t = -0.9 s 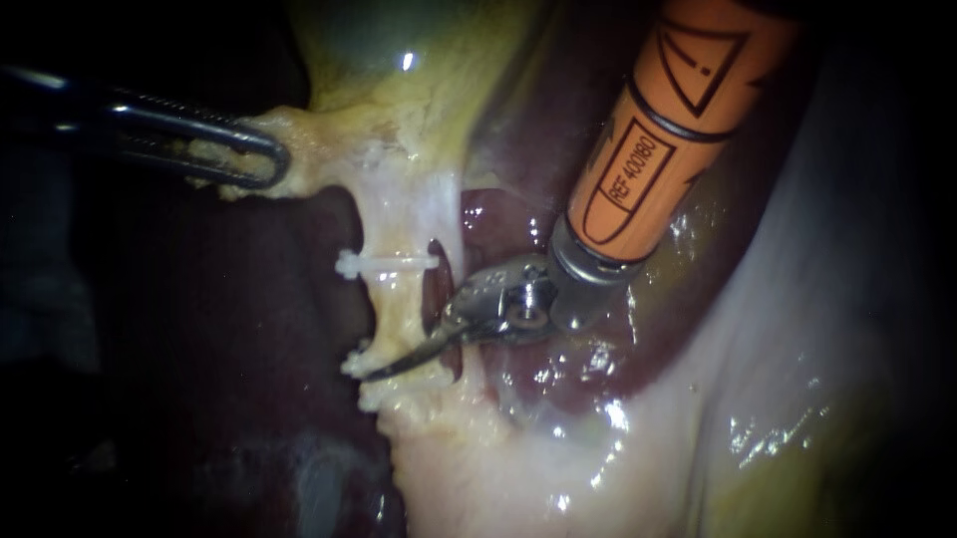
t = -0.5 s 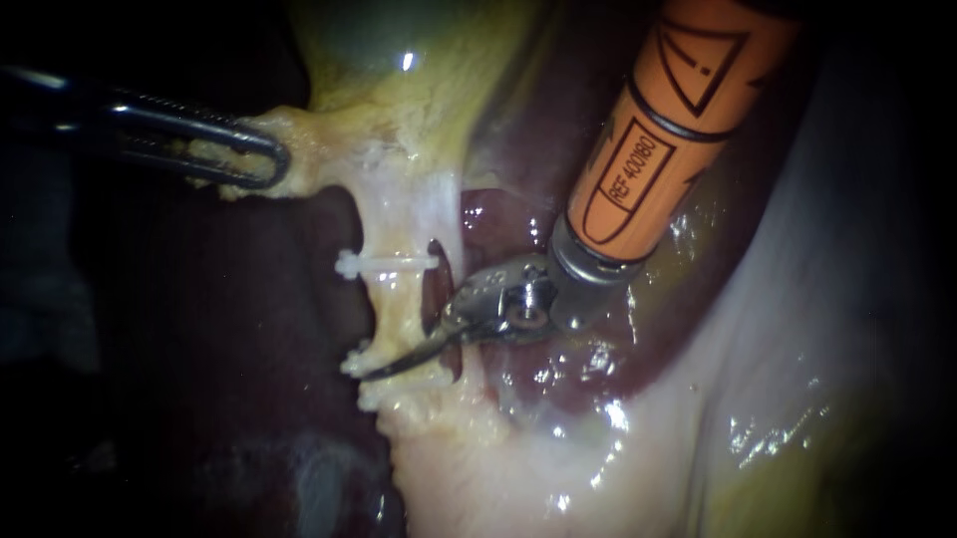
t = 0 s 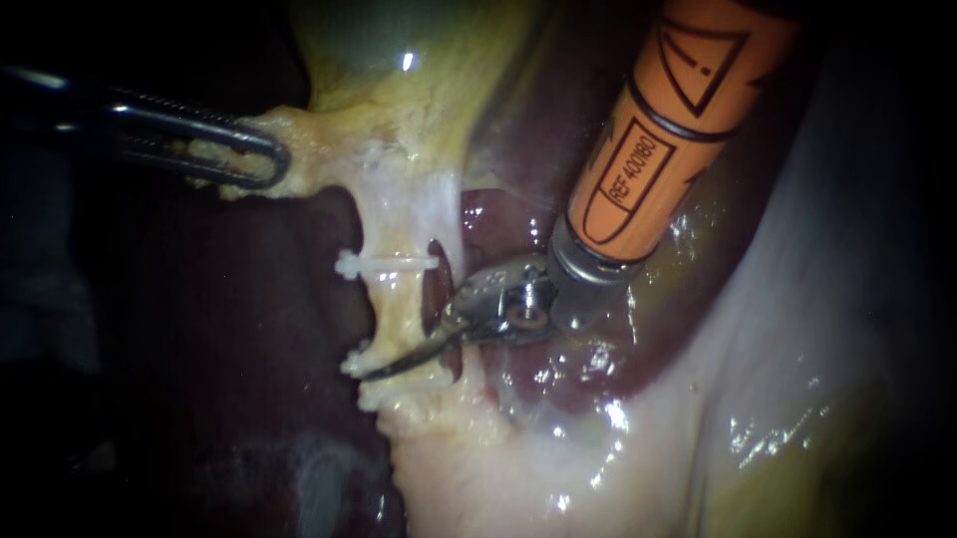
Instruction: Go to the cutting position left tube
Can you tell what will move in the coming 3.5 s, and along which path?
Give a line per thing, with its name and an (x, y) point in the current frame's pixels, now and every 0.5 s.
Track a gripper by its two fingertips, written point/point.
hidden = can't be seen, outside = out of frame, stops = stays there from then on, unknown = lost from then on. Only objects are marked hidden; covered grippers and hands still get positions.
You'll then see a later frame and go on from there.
pale duct with white clips: (398, 299) (399, 296) (401, 294) (401, 293) (399, 293) (394, 294) (384, 297) (378, 303)
right gripper: (360, 380)/(374, 318) (362, 378)/(369, 314) (368, 371)/(368, 305) (363, 346)/(368, 285) (348, 336)/(354, 276) (327, 336)/(329, 273) (306, 342)/(309, 277) (296, 363)/(294, 297)

